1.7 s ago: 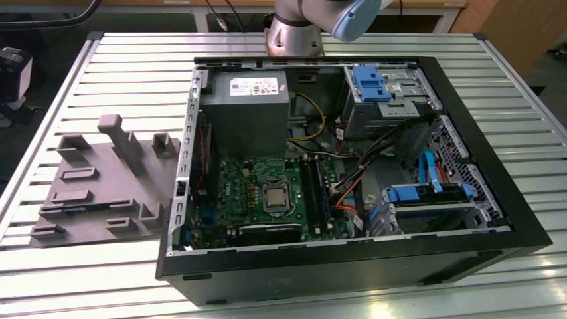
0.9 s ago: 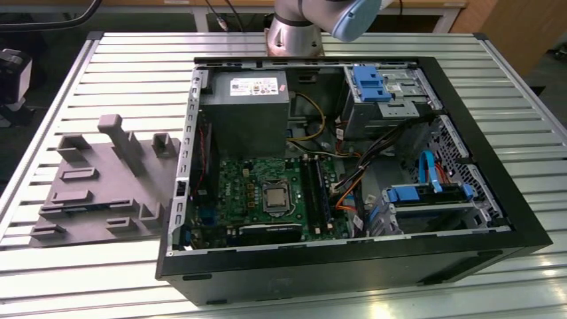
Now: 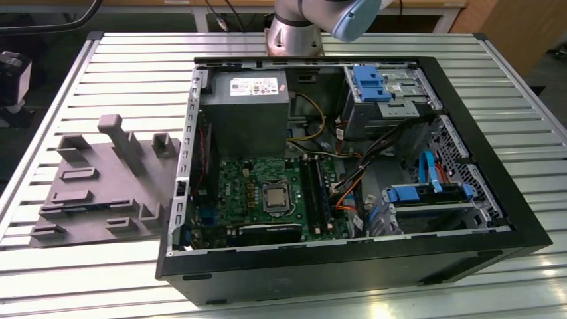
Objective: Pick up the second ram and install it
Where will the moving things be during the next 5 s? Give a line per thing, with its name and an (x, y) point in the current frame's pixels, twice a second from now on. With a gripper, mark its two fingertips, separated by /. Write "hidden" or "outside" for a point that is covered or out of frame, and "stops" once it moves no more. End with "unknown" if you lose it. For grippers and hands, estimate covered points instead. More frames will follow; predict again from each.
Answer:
gripper: (26, 128)/(26, 128) (26, 129)/(25, 129) (26, 130)/(26, 130) (27, 132)/(26, 132) (27, 134)/(27, 134) (28, 136)/(27, 136) (29, 138)/(28, 138) (30, 141)/(29, 141) (31, 143)/(30, 143) (32, 145)/(32, 145) (34, 147)/(33, 147)

